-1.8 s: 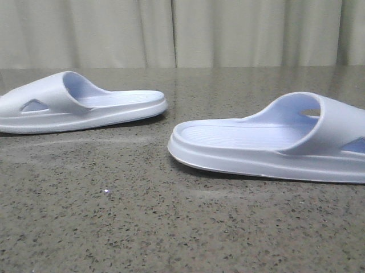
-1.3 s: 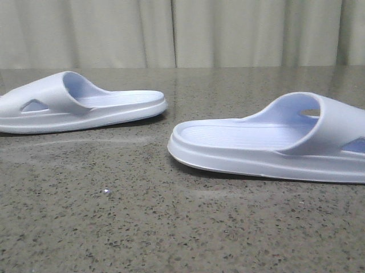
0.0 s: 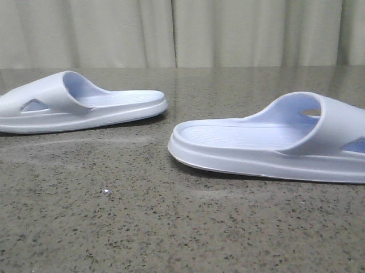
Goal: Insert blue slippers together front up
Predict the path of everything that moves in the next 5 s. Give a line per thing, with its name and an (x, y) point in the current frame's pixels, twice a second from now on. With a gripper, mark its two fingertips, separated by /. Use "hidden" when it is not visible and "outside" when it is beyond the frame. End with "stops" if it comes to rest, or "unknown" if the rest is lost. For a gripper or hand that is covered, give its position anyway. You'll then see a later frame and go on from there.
pale blue slipper: (279, 143) (279, 143) (279, 143) (279, 143) (279, 143) (279, 143) (278, 143) (275, 142) (273, 142) stops

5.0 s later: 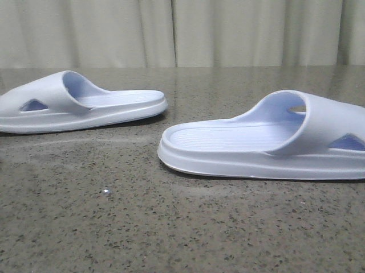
pale blue slipper: (79, 107) (79, 100) (79, 91) (77, 73) (86, 43) (90, 23) (88, 20) (74, 37) (68, 38) (71, 39) (75, 41)
pale blue slipper: (271, 142) (272, 129) (273, 107) (275, 43) (260, 18) (239, 4) (208, 7) (167, 28) (139, 34) (141, 35) (150, 36)
right gripper: outside outside outside outside outside outside (305, 0)/(317, 9) (251, 31)/(261, 43) (216, 42)/(226, 53) outside outside

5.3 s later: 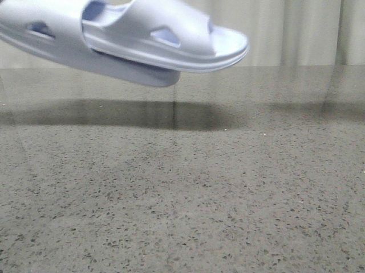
pale blue slipper: (77, 42) (74, 91) (79, 104) stops
pale blue slipper: (155, 36) (135, 77) (132, 75) stops
left gripper: outside (6, 60)/(0, 80) (15, 72)/(1, 107) outside outside outside outside outside outside outside outside

